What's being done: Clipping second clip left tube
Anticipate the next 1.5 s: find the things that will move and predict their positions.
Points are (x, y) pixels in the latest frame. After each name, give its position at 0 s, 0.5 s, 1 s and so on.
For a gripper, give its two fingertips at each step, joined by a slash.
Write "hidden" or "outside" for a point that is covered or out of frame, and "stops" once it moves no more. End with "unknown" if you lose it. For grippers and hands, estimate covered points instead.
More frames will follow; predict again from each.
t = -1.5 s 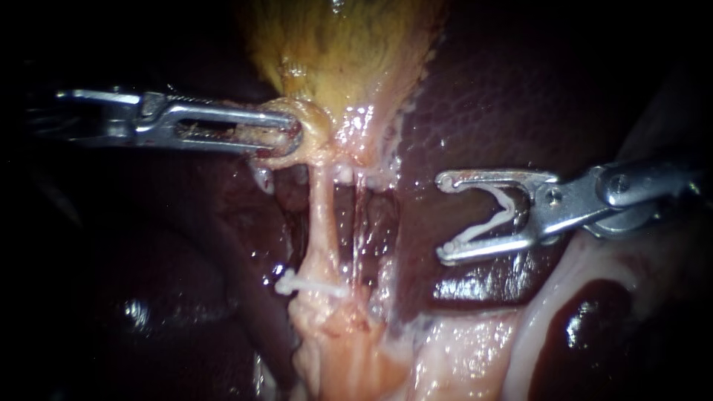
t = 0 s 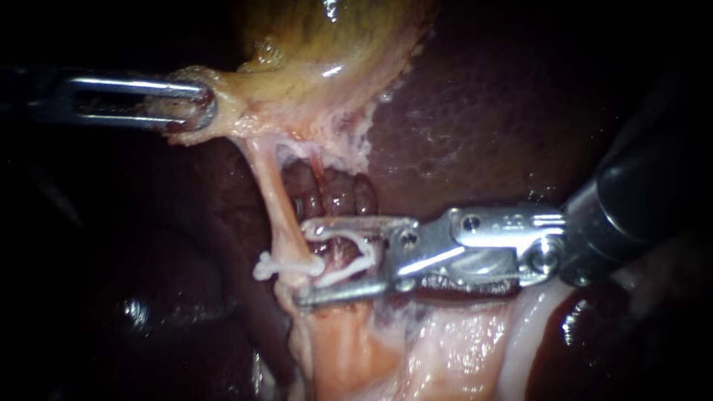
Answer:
white surgical clip: (340, 256) (304, 253) (296, 286) (290, 282)
white surgical clip: (287, 267) (286, 267) (284, 288) (285, 303)
thick pink duct: (281, 214) (282, 215) (277, 225) (280, 229)
right gripper: (303, 228)/(297, 300) (265, 225)/(260, 296) (253, 257)/(255, 332) (247, 278)/(248, 296)

